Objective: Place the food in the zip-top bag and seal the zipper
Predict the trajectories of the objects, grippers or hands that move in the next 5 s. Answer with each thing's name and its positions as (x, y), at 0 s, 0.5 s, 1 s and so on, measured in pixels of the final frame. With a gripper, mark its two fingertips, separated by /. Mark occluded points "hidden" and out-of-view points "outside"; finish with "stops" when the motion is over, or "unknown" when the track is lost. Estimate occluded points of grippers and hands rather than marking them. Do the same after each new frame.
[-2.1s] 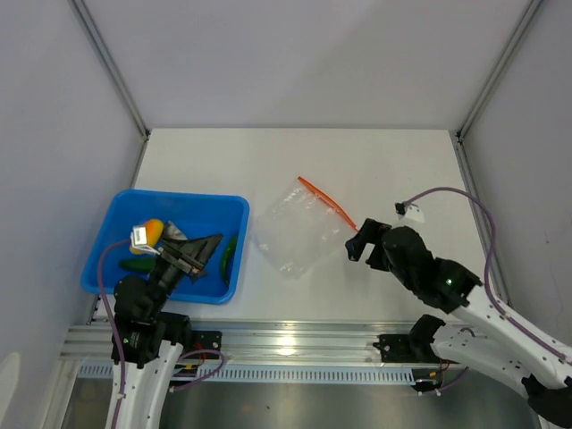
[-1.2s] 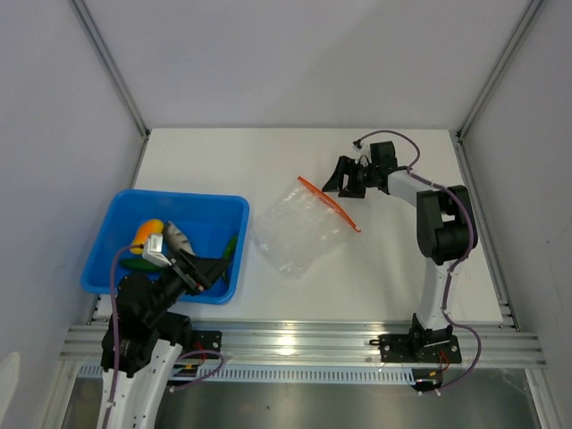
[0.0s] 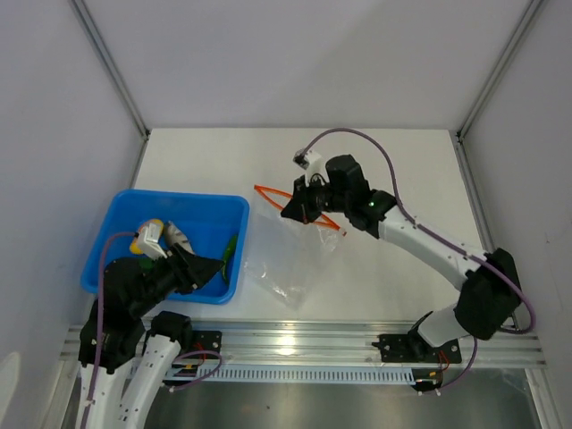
clear zip-top bag with orange zipper: (290, 245) (267, 286) (261, 288) (256, 290) (257, 291) (259, 290) (261, 290) (267, 291) (290, 274) (296, 263) (303, 254)
dark green cucumber: (144, 264) (144, 264) hidden (144, 264) (144, 264) (144, 264) (144, 264) (144, 264) (144, 264) (148, 264) (157, 265)
robot's left gripper: (213, 264)/(223, 261) (220, 261)/(230, 258) (225, 266)/(235, 263) (235, 264)/(242, 261) (244, 263)/(244, 263) (244, 262)/(244, 262) (247, 264)/(247, 264) (254, 264)/(254, 264) (267, 256)/(267, 256) (263, 249)/(269, 246) (228, 231)/(248, 226)
robot's right gripper: (282, 213)/(282, 213) (256, 277)/(256, 277) (250, 273)/(250, 273) (242, 282)/(242, 282) (237, 295)/(267, 272) (241, 290)/(270, 270) (258, 274)/(277, 264) (282, 271)/(282, 271) (316, 230)/(316, 230) (308, 232)/(308, 232) (309, 225)/(309, 225)

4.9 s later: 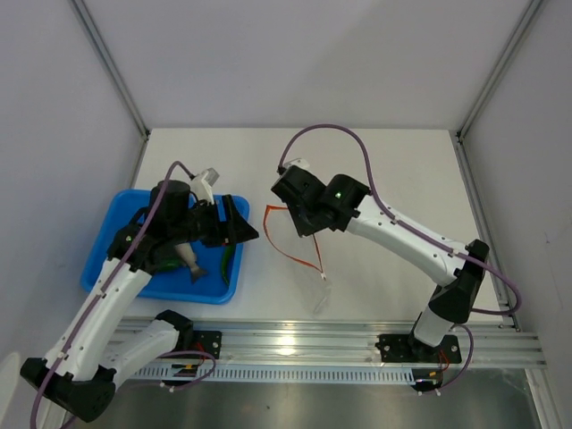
clear zip-top bag with orange zipper: (299, 256) (313, 249) (320, 251) (322, 249) (322, 250) (319, 253) (315, 256) (312, 263) (312, 253) (315, 248) (315, 246)
green chili pepper: (228, 257) (228, 257) (228, 257) (229, 254) (226, 244) (223, 227) (237, 203) (263, 180) (272, 180) (281, 192) (289, 206)
robot's left gripper: (239, 236)/(257, 233) (212, 246)/(229, 240) (213, 249)/(228, 242) (220, 254)/(239, 246) (225, 254)/(229, 252) (221, 233)/(226, 231) (240, 208)/(243, 208) (263, 184)/(268, 184) (274, 184)/(278, 184) (289, 192)/(293, 193) (283, 200)/(294, 203)
robot's right gripper: (306, 225)/(306, 225) (322, 219)/(322, 219) (325, 220)/(325, 220) (327, 218)/(327, 218) (327, 219)/(327, 219) (322, 223)/(322, 223) (315, 228)/(315, 228) (307, 236)/(307, 236) (304, 224)/(304, 224) (304, 219)/(304, 219) (304, 216)/(304, 216)

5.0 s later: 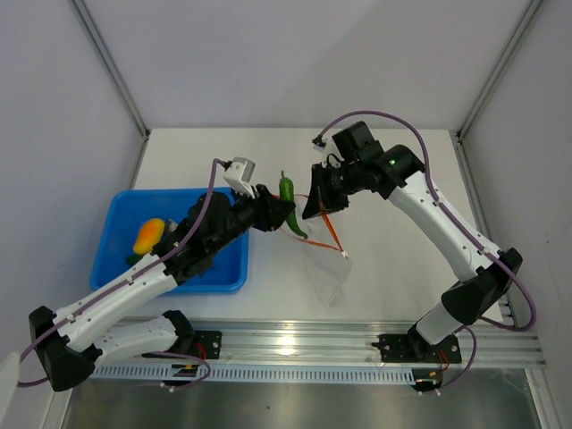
clear zip-top bag with orange zipper: (316, 246) (316, 239) (316, 242) (322, 243) (329, 242) (334, 240) (334, 240) (334, 240) (331, 241) (328, 245) (326, 246)
green chili pepper: (290, 206) (313, 255) (309, 263) (319, 265) (325, 264) (327, 263) (327, 263) (327, 263) (326, 264) (324, 265) (320, 265)
grey toy fish: (188, 246) (188, 246) (188, 246) (188, 246) (188, 246) (188, 246) (187, 243) (189, 237) (200, 196) (252, 159) (294, 153)
dark green cucumber: (152, 260) (153, 260) (165, 260) (164, 260) (164, 261) (164, 261) (164, 258) (161, 259) (161, 258) (162, 257) hidden
robot's left gripper: (283, 200)/(294, 203) (278, 202)/(295, 206) (208, 205)/(228, 197) (167, 229)/(188, 212) (171, 241)/(191, 225) (173, 248)/(192, 233) (177, 243)/(187, 236) (180, 236)/(190, 227) (194, 194)/(204, 185) (249, 148)/(260, 144) (293, 145)/(307, 145)
robot's right gripper: (304, 216)/(304, 216) (303, 214)/(303, 214) (310, 214)/(310, 214) (316, 217)/(316, 217) (323, 216)/(323, 216) (331, 214)/(331, 214) (330, 215)/(330, 215) (330, 216)/(330, 216) (327, 218)/(327, 218) (316, 224)/(316, 224) (313, 225)/(313, 225)

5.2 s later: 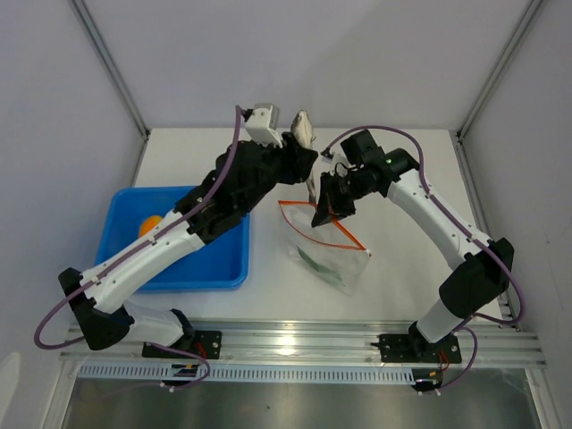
clear zip-top bag with orange zipper: (325, 246) (328, 244) (328, 240) (328, 237) (326, 236) (332, 228) (333, 237) (333, 239) (336, 237) (340, 235) (342, 236)
green chili pepper: (319, 265) (321, 264) (321, 260) (321, 255) (319, 257) (326, 229) (337, 233) (336, 235) (337, 232) (341, 227) (344, 227)
grey toy fish: (306, 155) (309, 166) (310, 173) (311, 179) (302, 228) (314, 237) (317, 243) (317, 245) (319, 242) (323, 237) (325, 238)
robot's left gripper: (300, 150)/(315, 151) (300, 161)/(316, 162) (303, 166)/(319, 168) (304, 172)/(320, 174) (292, 178)/(319, 182) (244, 180)/(270, 178) (161, 226)/(189, 211) (139, 243)/(167, 230) (136, 244)/(165, 235) (131, 235)/(158, 229) (137, 236)/(156, 232)
robot's right gripper: (313, 224)/(313, 224) (316, 221)/(316, 221) (318, 219)/(318, 219) (317, 210)/(317, 210) (317, 208)/(317, 208) (321, 210)/(321, 210) (320, 221)/(320, 221) (320, 223)/(320, 223) (325, 220)/(325, 220) (330, 220)/(330, 220) (334, 221)/(334, 221)

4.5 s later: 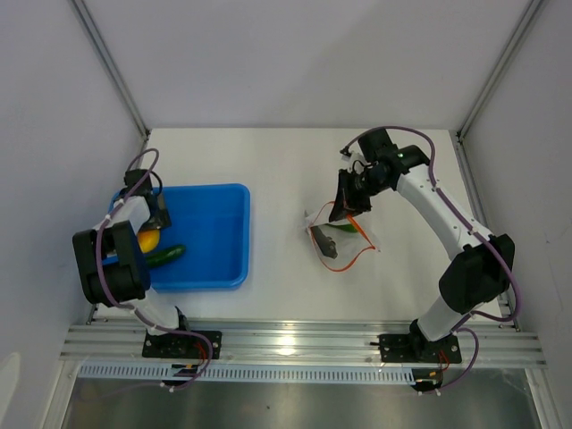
clear zip-top bag with orange zipper: (340, 235) (342, 236) (341, 234) (338, 229) (329, 225) (324, 221) (324, 218) (322, 217) (321, 218) (324, 223) (328, 227)
green chili pepper: (341, 227) (344, 227) (344, 227) (343, 226) (335, 227) (331, 227) (331, 227) (331, 220) (327, 224) stops
grey toy fish: (323, 237) (325, 238) (325, 237) (323, 235) (316, 233) (311, 231) (310, 229) (308, 227) (308, 231) (312, 237) (316, 241)
yellow-orange mango: (150, 234) (150, 234) (161, 232) (181, 228) (256, 213) (313, 205) (321, 208) (317, 225) (321, 230) (328, 231) (333, 232)
dark green cucumber: (162, 256) (162, 256) (164, 262) (169, 273) (174, 269) (180, 263) stops
robot's left gripper: (131, 235)/(158, 229) (137, 236)/(156, 232) (142, 241)/(161, 235) (163, 237)/(183, 229) (255, 204)/(269, 203) (318, 204)/(329, 205) (320, 210)/(331, 212) (315, 214)/(329, 219) (304, 205)/(325, 216) (234, 199)/(263, 197) (165, 234)/(194, 216)
robot's right gripper: (330, 220)/(330, 220) (334, 221)/(334, 221) (333, 220)/(333, 220) (331, 214)/(331, 214) (324, 208)/(324, 208) (321, 198)/(321, 198) (318, 195)/(318, 195) (315, 192)/(315, 192) (316, 193)/(316, 193) (318, 196)/(318, 196) (320, 202)/(320, 202)

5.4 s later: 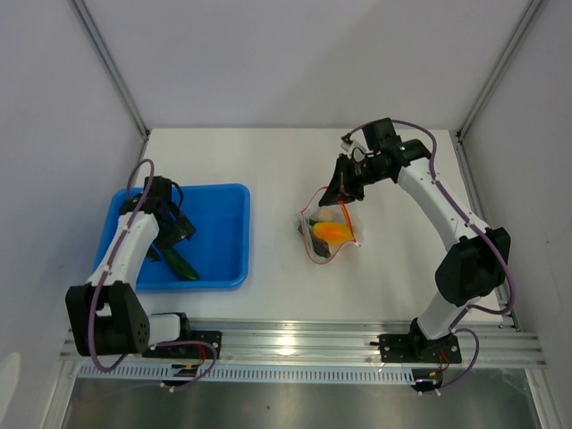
clear zip-top bag with orange zipper: (328, 228) (329, 227) (330, 227) (330, 227) (329, 227) (314, 225) (310, 229) (312, 228) (323, 221) stops
green chili pepper: (327, 228) (328, 227) (329, 226) (329, 226) (329, 227) (314, 232) (313, 228) (315, 227) (322, 215) stops
grey toy fish: (316, 241) (317, 240) (319, 240) (319, 240) (319, 240) (300, 243) (296, 240) (298, 240) (304, 232) (306, 233) (308, 231)
yellow-orange mango: (333, 232) (333, 231) (334, 230) (334, 230) (334, 232) (316, 235) (311, 231) (313, 231) (323, 217) stops
dark green cucumber: (178, 261) (179, 263) (184, 259) (190, 242) (232, 184) (271, 185) (300, 190) (309, 208) (320, 222) stops
robot's left gripper: (161, 258)/(186, 240) (165, 268)/(187, 252) (175, 260)/(184, 253) (179, 237)/(189, 228) (232, 175)/(242, 173) (276, 170)/(286, 178) (303, 175)/(314, 185) (309, 176)/(331, 199) (293, 183)/(318, 202) (297, 211)/(308, 218) (306, 217)/(311, 220)
robot's right gripper: (320, 204)/(320, 204) (322, 203)/(322, 203) (323, 203)/(323, 203) (323, 203)/(323, 203) (321, 202)/(321, 202) (308, 200)/(308, 200) (302, 198)/(302, 198) (305, 195)/(305, 195) (309, 192)/(309, 192) stops

